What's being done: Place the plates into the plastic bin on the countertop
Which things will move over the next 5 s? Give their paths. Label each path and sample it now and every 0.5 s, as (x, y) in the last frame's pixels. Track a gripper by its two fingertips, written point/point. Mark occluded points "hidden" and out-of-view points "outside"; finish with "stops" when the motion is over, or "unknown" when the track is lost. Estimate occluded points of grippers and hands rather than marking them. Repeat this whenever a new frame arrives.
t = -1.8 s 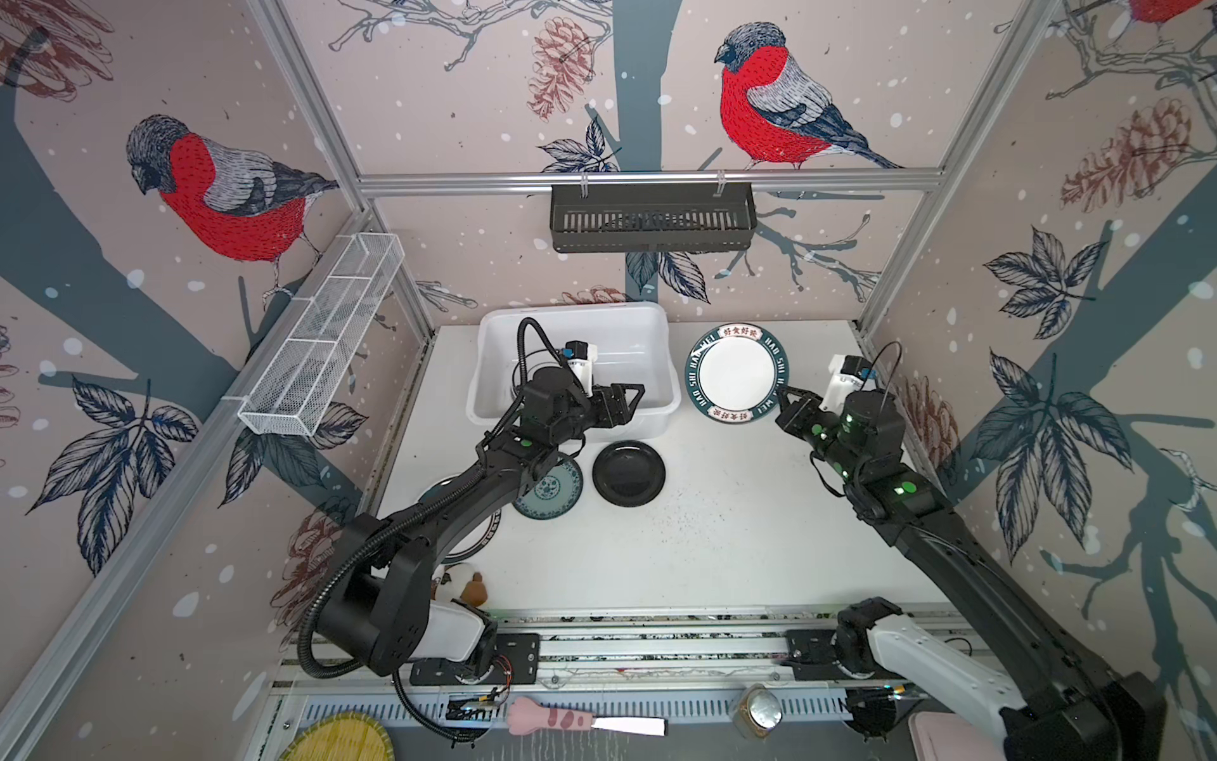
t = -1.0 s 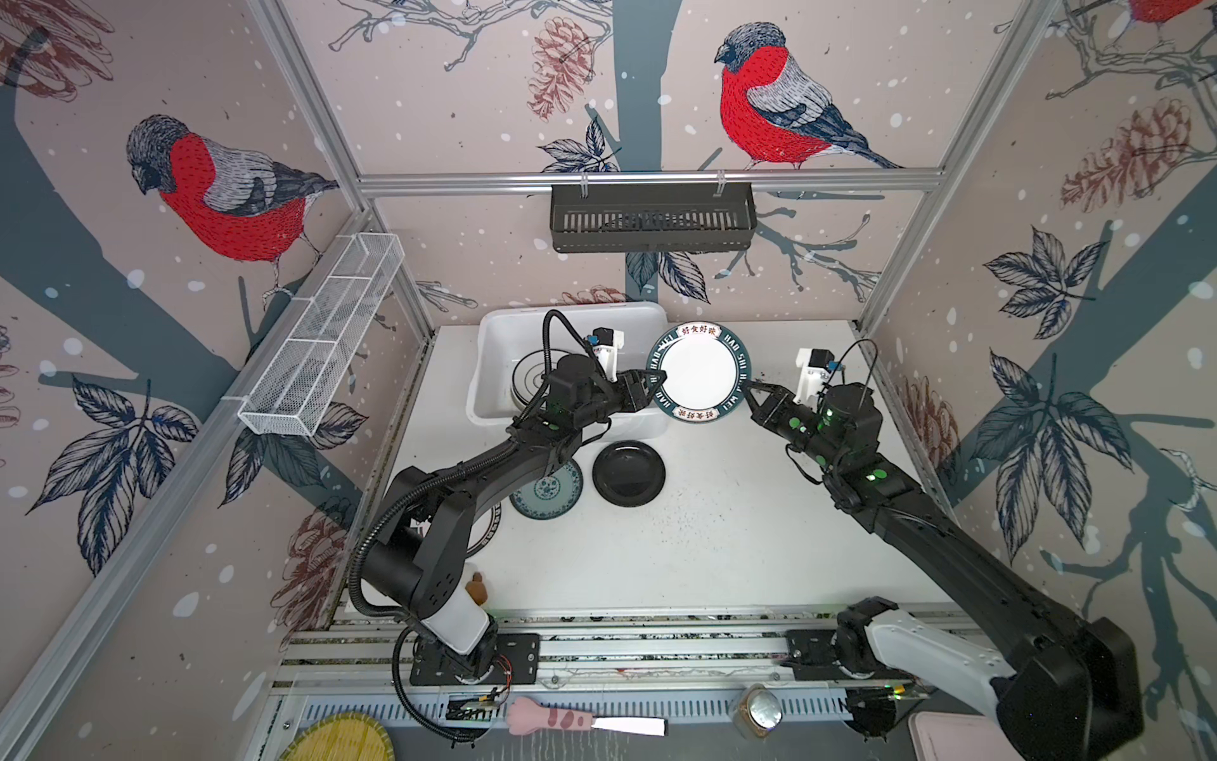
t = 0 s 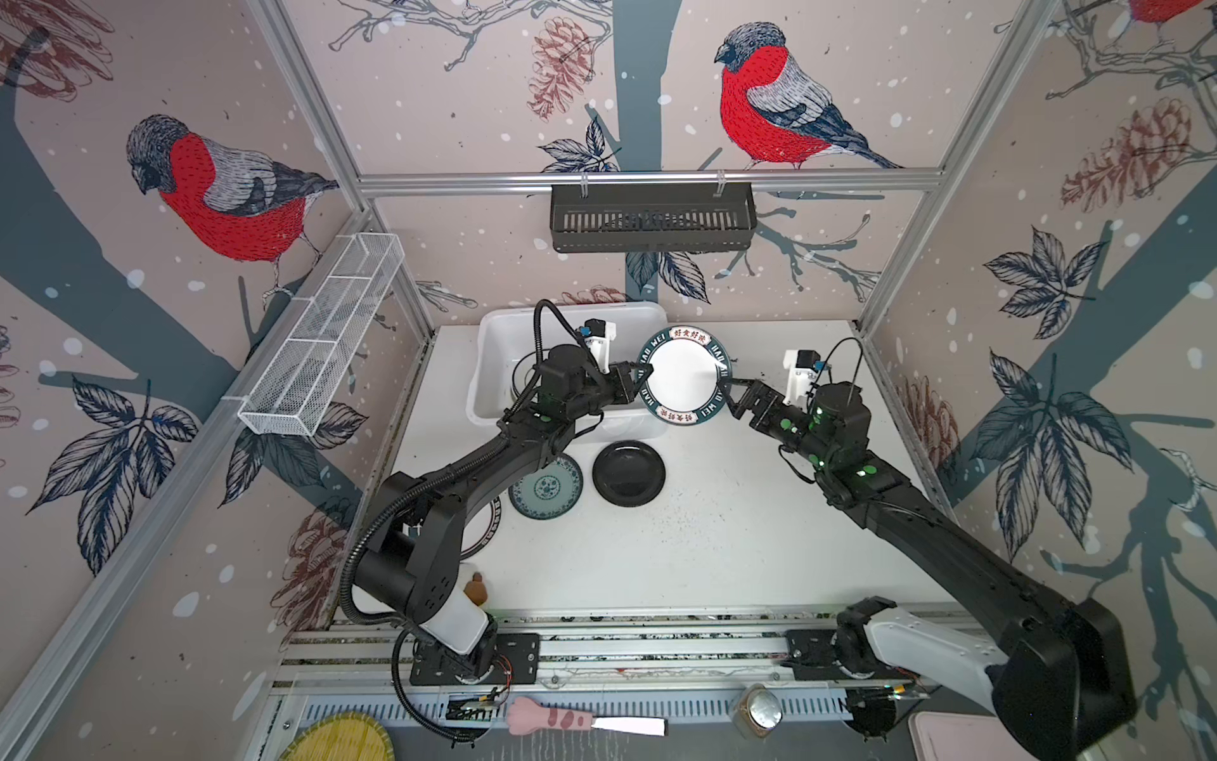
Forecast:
white plate with green lettered rim: (683, 375) (645, 363) (586, 353) (535, 354) (544, 369) (549, 374) stops
robot's left gripper: (650, 367)/(652, 367) (615, 356)/(617, 356) (533, 345)/(535, 344) (508, 354)/(510, 353) (516, 365)/(519, 363) (509, 360)/(527, 350) (492, 343)/(527, 325) (503, 348)/(540, 333) (523, 357)/(558, 346) (529, 361)/(563, 351) (524, 367)/(560, 357)
robot's right gripper: (720, 381)/(745, 395) (724, 389)/(752, 401) (734, 391)/(763, 403) (735, 393)/(765, 405) (729, 382)/(761, 396) (730, 373)/(763, 388) (720, 376)/(753, 388) (692, 426)/(723, 434) (673, 469)/(691, 473) (652, 470)/(661, 472) (650, 472)/(657, 473)

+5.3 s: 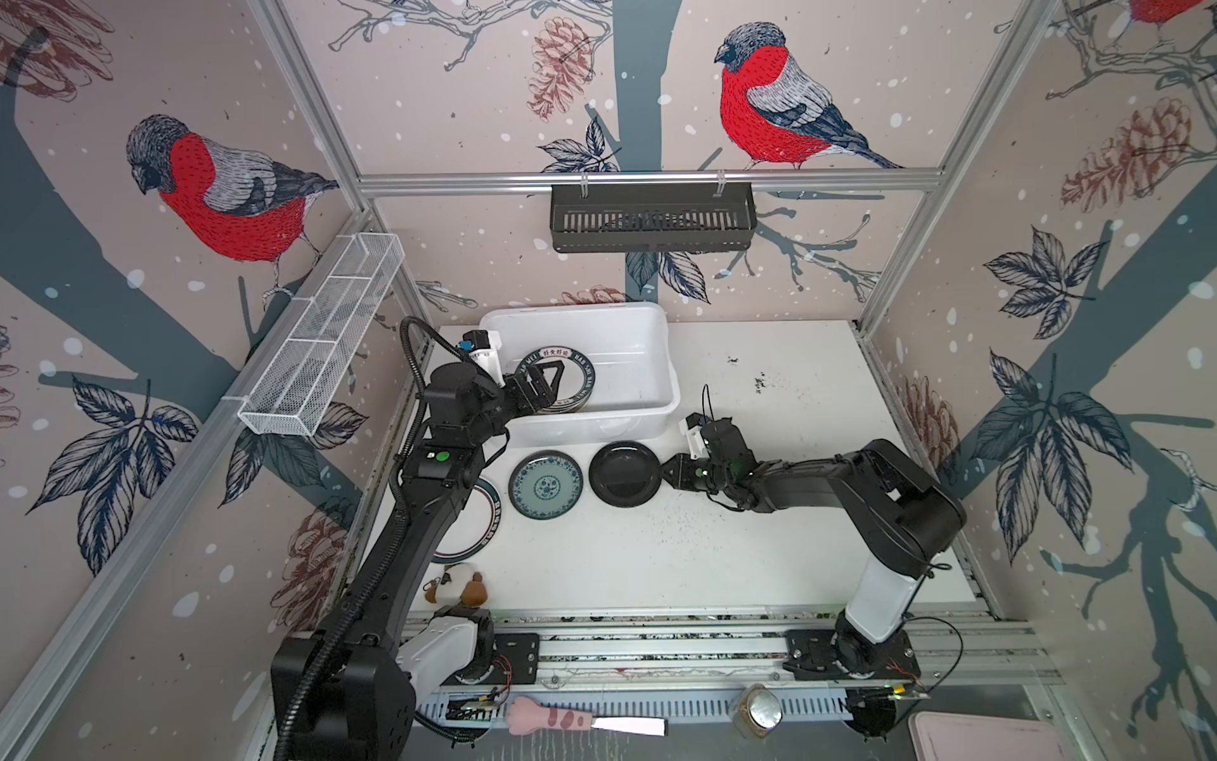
black plate: (624, 474) (624, 474) (626, 475) (629, 476) (672, 448) (714, 421) (746, 401) (738, 407) (729, 411) (713, 406) (656, 373)
robot's left gripper: (526, 374)/(561, 364) (527, 378)/(562, 367) (526, 379)/(561, 368) (525, 380)/(560, 369) (527, 384)/(560, 374) (556, 387)/(587, 381) (628, 383)/(651, 384) (679, 393)/(693, 396) (693, 399)/(703, 401) (701, 400)/(701, 400) (688, 390)/(690, 390)
robot's right gripper: (656, 471)/(662, 472) (657, 473)/(663, 474) (651, 470)/(657, 472) (658, 469)/(660, 470) (688, 469)/(690, 469) (760, 441)/(763, 442) (778, 411)/(781, 413) (773, 414)/(775, 416) (765, 416)/(767, 417) (755, 414)/(762, 418) (744, 404)/(774, 416)

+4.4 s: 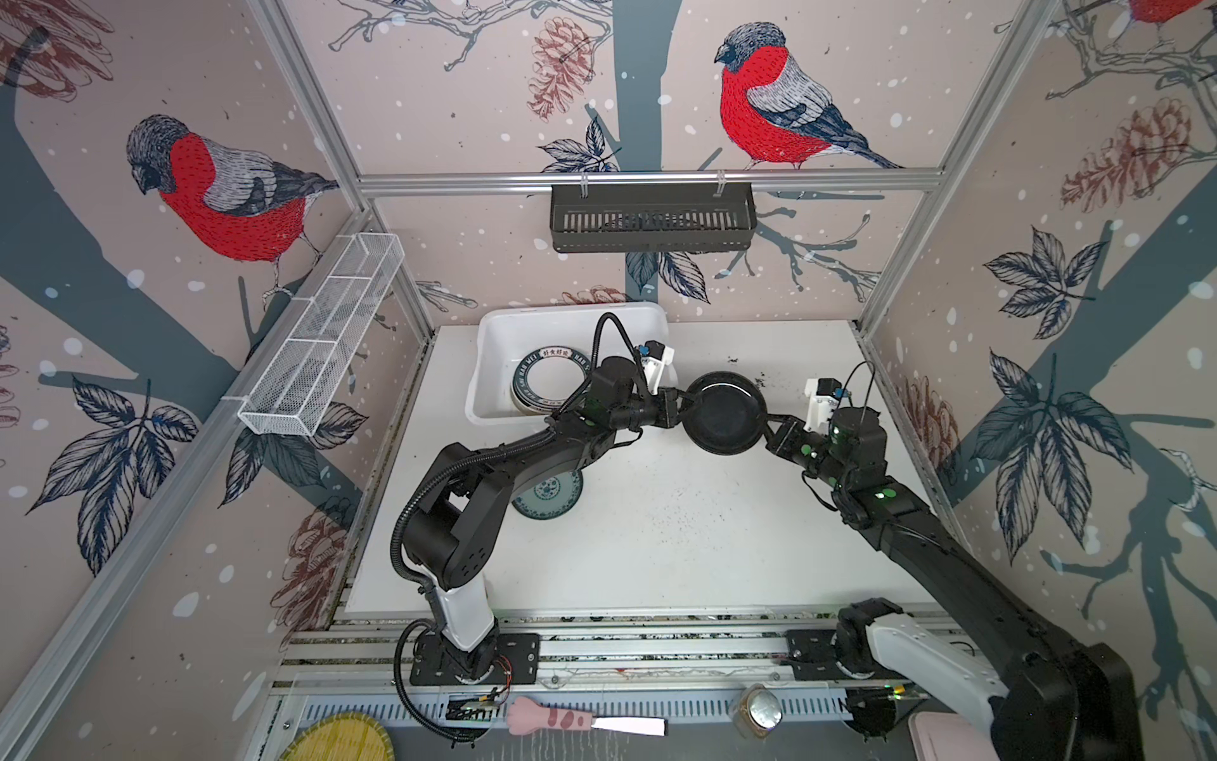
black plate: (724, 413) (667, 380) (610, 347) (560, 351) (553, 358) (555, 371) stops
robot's left gripper: (698, 400)/(702, 400) (697, 396)/(699, 397) (620, 349)/(622, 348) (539, 354)/(541, 353) (530, 357)/(532, 356) (513, 368)/(545, 349) (511, 345)/(544, 328) (500, 354)/(536, 338) (495, 373)/(531, 357) (498, 384)/(533, 368) (499, 386)/(533, 371)
robot's right gripper: (758, 416)/(760, 417) (743, 405)/(773, 417) (744, 383)/(778, 395) (727, 363)/(761, 374) (726, 366)/(760, 377) (725, 370)/(759, 381) (707, 379)/(740, 388) (652, 422)/(685, 418) (604, 465)/(636, 455) (578, 488)/(593, 484) (573, 491)/(584, 489)

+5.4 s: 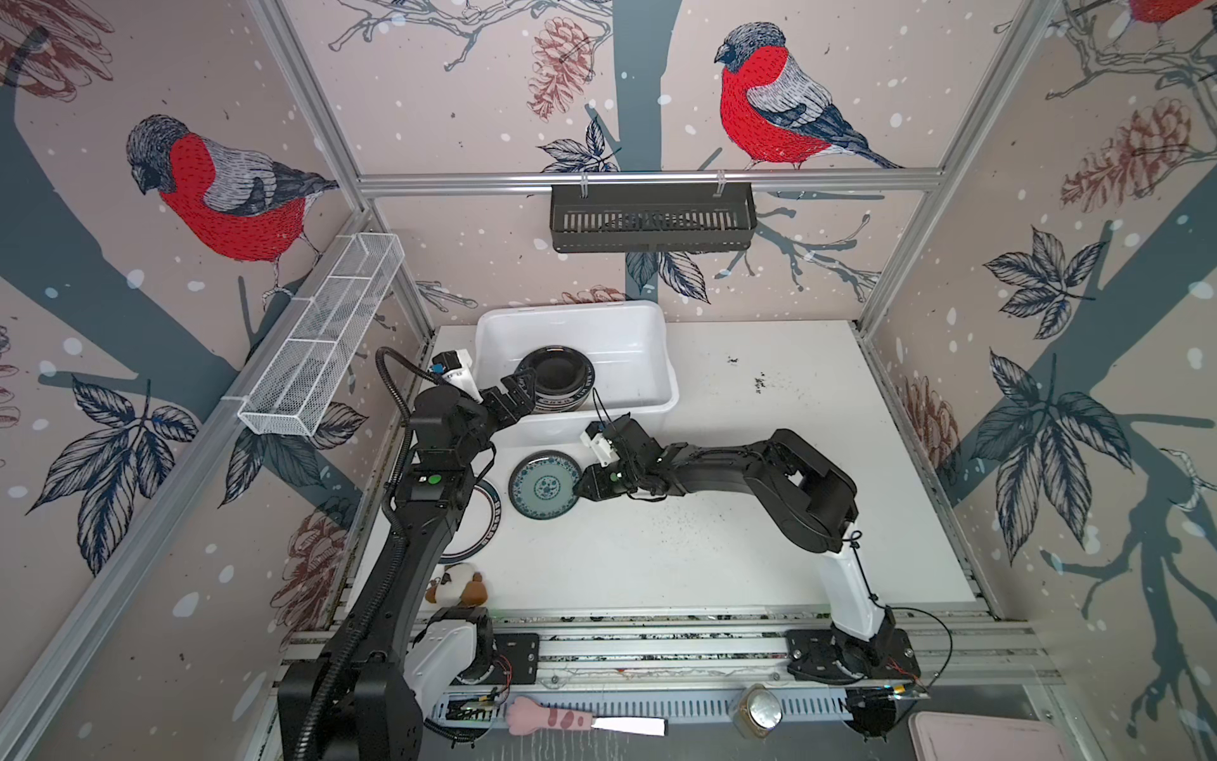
teal patterned plate: (546, 485) (540, 485) (543, 492) (559, 494) (580, 472) (618, 420) (635, 382) (635, 387) (645, 385) (645, 385) (626, 373)
robot's left gripper: (500, 387)/(534, 371) (500, 390)/(534, 374) (500, 392)/(535, 376) (500, 392)/(535, 376) (500, 394)/(535, 380) (518, 388)/(552, 379) (581, 392)/(602, 390) (606, 386)/(616, 385) (620, 375)/(621, 375) (620, 377)/(622, 376) (603, 359)/(606, 358)
robot's right gripper: (572, 492)/(580, 490) (568, 490)/(576, 489) (572, 489)/(576, 488) (587, 484)/(590, 484) (612, 462)/(614, 462) (654, 417)/(657, 417) (671, 385)/(674, 385) (672, 389)/(674, 389) (679, 392)/(682, 392) (673, 390)/(687, 393) (680, 389)/(713, 395)

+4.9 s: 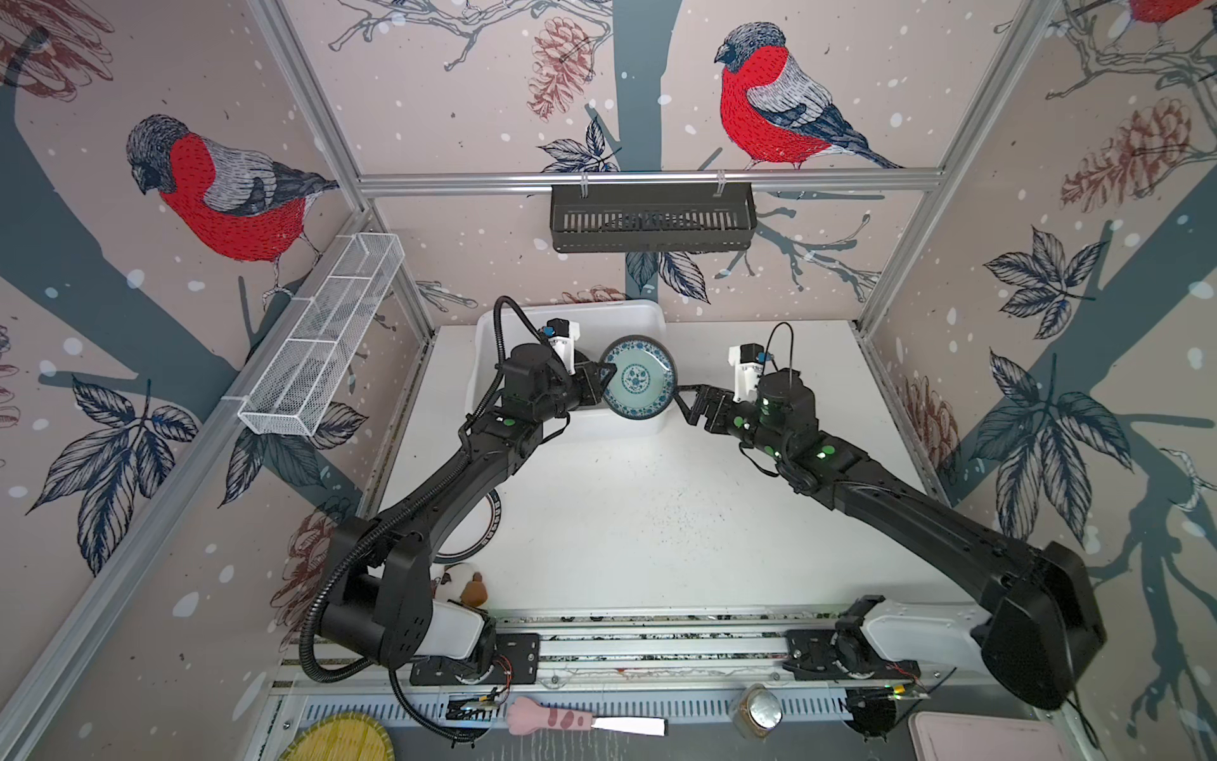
teal patterned plate: (637, 377) (558, 352) (543, 355) (553, 364) stops
white plate with thin dark rim: (458, 517) (458, 517) (458, 517) (458, 517) (458, 517) (458, 517) (458, 517) (458, 517) (458, 517) (463, 514) (485, 508)
robot's left gripper: (611, 366)/(614, 366) (530, 343)/(532, 341) (524, 349)/(527, 348) (506, 356)/(536, 344) (499, 338)/(539, 325) (464, 377)/(512, 359) (439, 431)/(488, 407) (451, 496)/(496, 468) (472, 516)/(512, 486) (485, 510)/(524, 485) (523, 505)/(561, 485)
robot's right gripper: (674, 389)/(706, 395) (724, 376)/(766, 385) (749, 370)/(795, 383) (757, 370)/(801, 385) (761, 367)/(805, 382) (759, 376)/(805, 385) (769, 379)/(815, 388) stops

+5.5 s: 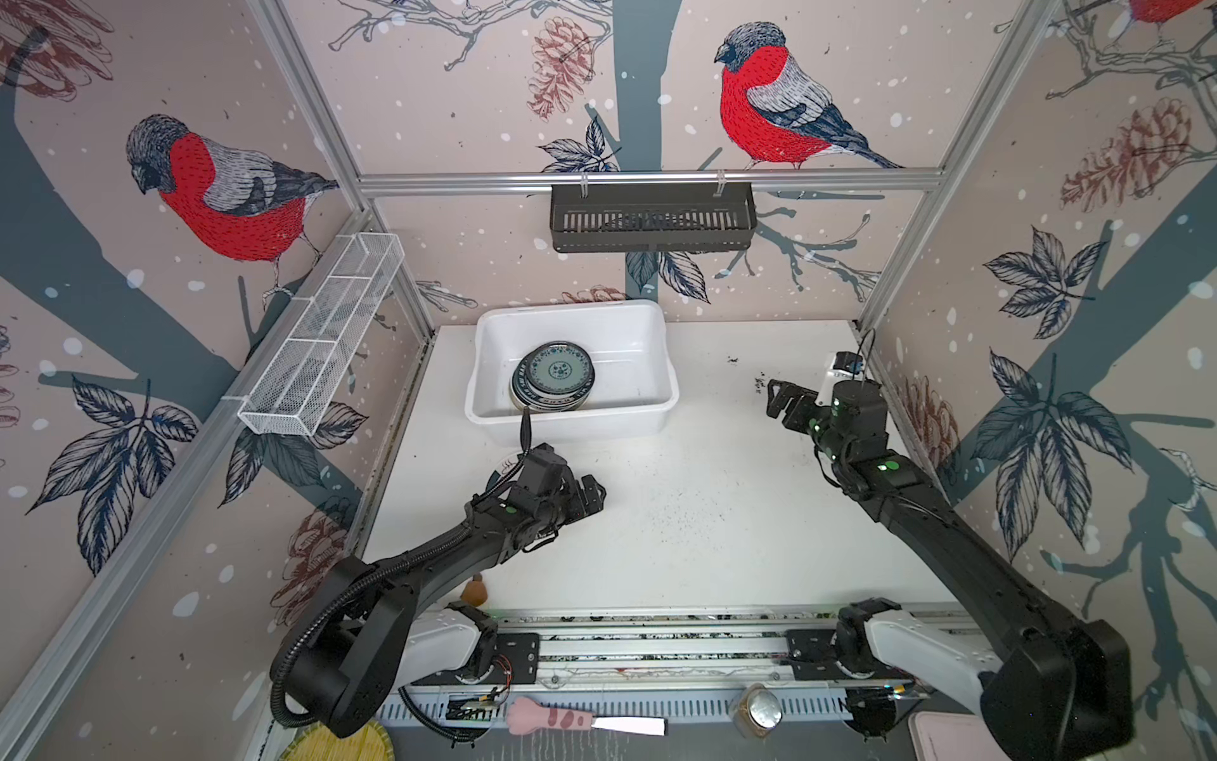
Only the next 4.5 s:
white plate with thin dark rim: (529, 498) (532, 497) (532, 497) (532, 497) (532, 497) (532, 497) (543, 491) (556, 483) (572, 479) (582, 478)
robot's left gripper: (566, 508)/(603, 492) (531, 487)/(569, 465) (493, 518)/(520, 492) (491, 518)/(515, 495) (482, 522)/(504, 501) (492, 519)/(510, 504) (501, 511)/(513, 502) (518, 496)/(522, 493) (535, 489)/(539, 487) (543, 481)/(545, 480)

